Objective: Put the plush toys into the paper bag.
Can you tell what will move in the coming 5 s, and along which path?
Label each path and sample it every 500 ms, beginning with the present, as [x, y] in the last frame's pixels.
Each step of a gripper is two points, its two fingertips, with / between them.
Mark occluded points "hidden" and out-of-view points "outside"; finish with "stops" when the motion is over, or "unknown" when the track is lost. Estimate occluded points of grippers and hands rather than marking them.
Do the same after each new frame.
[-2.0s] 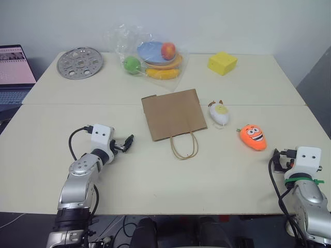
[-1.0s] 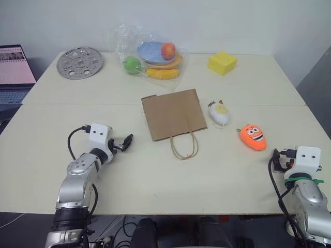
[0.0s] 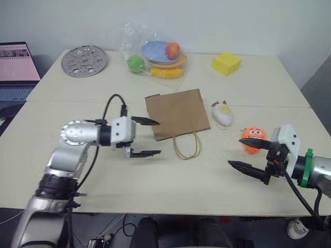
brown paper bag: [175, 116] [175, 116] [175, 116] [175, 116] [175, 116] [178, 107] [180, 106] [183, 105] [179, 108] [176, 111] [174, 110]
left gripper: [161, 151]/[160, 123] [177, 162]/[179, 137] [184, 156]/[184, 131] [186, 155]/[186, 132] [187, 132]/[188, 130] [183, 98]/[182, 96] [186, 96]/[185, 95] [190, 93]/[189, 91] [191, 81]/[191, 79] [193, 70]/[192, 67] [178, 47]/[177, 45]
right gripper: [228, 161]/[239, 140] [219, 158]/[232, 139] [220, 157]/[235, 140] [219, 152]/[234, 136] [219, 151]/[235, 136] [221, 149]/[237, 135] [201, 132]/[216, 121] [184, 122]/[199, 115] [183, 121]/[194, 115] [183, 119]/[190, 116] [186, 127]/[189, 125]

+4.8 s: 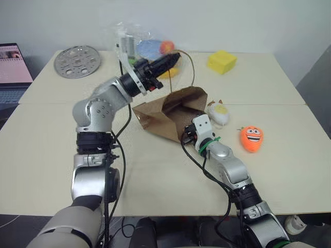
brown paper bag: [173, 113] [174, 105] [175, 102] [175, 100] [177, 100] [177, 100] [177, 99] [176, 99] [176, 98] [177, 98] [177, 102]
orange carrot plush toy: [253, 137] [253, 137] [253, 137] [253, 137] [253, 137] [253, 137] [256, 136] [259, 134] [241, 117] [205, 109] [180, 105]
left gripper: [180, 55]/[179, 53] [175, 35]/[173, 33] [174, 30]/[172, 28] [175, 29]/[173, 27] [177, 52]/[176, 50] [177, 70]/[176, 68] [179, 67]/[178, 65] [180, 63]/[179, 61] [178, 67]/[177, 65] [183, 66]/[182, 64] [186, 59]/[184, 57]
right gripper: [185, 129]/[188, 127] [188, 125]/[191, 123] [188, 122]/[191, 121] [189, 120]/[192, 118] [187, 114]/[200, 107] [200, 104]/[223, 92] [226, 121]/[242, 114] [252, 138]/[262, 136] [241, 126]/[246, 123] [209, 118]/[212, 115] [185, 112]/[188, 109]

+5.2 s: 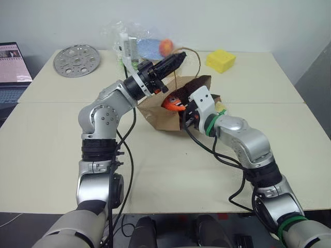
brown paper bag: [176, 104] [168, 106] [165, 107] [163, 106] [163, 106] [163, 106] [163, 105] [163, 107] [164, 109] stops
orange carrot plush toy: [174, 103] [169, 106] [162, 112] [158, 113] [159, 114] [159, 114] [159, 114] [160, 114] [162, 115] [163, 116] [164, 117]
white and yellow plush toy: [220, 113] [220, 113] hidden [217, 111] [216, 109] [210, 102] [204, 96] [191, 101] [182, 105] [176, 107] [176, 109]
left gripper: [186, 54]/[185, 52] [187, 56]/[185, 53] [179, 66]/[178, 64] [173, 68]/[172, 66] [171, 71]/[170, 69] [172, 70]/[170, 68] [172, 69]/[171, 67] [179, 70]/[177, 68] [185, 73]/[184, 71] [189, 74]/[187, 72] [186, 72]/[185, 69]
right gripper: [179, 110]/[182, 107] [172, 112]/[176, 107] [184, 113]/[199, 99] [215, 111]/[233, 102] [207, 112]/[223, 103] [205, 105]/[214, 99] [203, 98]/[206, 95] [190, 102]/[193, 99] [179, 104]/[183, 101] [172, 107]/[181, 99] [184, 112]/[198, 104]

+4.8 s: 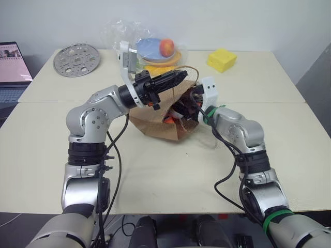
brown paper bag: [165, 111] [167, 110] [167, 108] [167, 107] [167, 107] [167, 108] [167, 108] [167, 108] [173, 114] stops
left gripper: [188, 73]/[187, 71] [183, 69]/[182, 66] [181, 62]/[180, 59] [180, 59]/[179, 57] [181, 61]/[179, 59] [181, 62]/[179, 60] [181, 63]/[179, 60] [181, 64]/[180, 61] [182, 63]/[181, 61] [181, 70]/[180, 68] [162, 86]/[156, 78]
right gripper: [172, 106]/[183, 96] [202, 121]/[220, 117] [212, 123]/[219, 121] [214, 120]/[217, 118] [217, 120]/[219, 119] [216, 123]/[218, 121] [214, 125]/[215, 123] [213, 122]/[215, 121] [192, 98]/[194, 96] [180, 85]/[182, 83] [183, 88]/[185, 85]

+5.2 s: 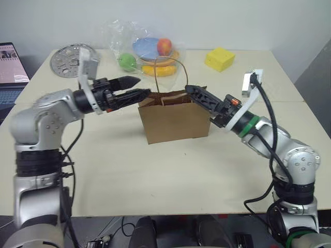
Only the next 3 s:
brown paper bag: [175, 116] [179, 115] [179, 115] [179, 114] [180, 120] [183, 130] [184, 137]
left gripper: [151, 91]/[141, 80] [148, 121]/[140, 102] [156, 118]/[150, 106] [163, 115]/[160, 110] [164, 119]/[162, 115] [164, 129]/[162, 124] [161, 135]/[158, 119]
right gripper: [185, 88]/[187, 85] [189, 96]/[192, 93] [191, 102]/[199, 94] [192, 109]/[206, 96] [203, 118]/[216, 102] [220, 126]/[231, 108] [233, 129]/[243, 111]

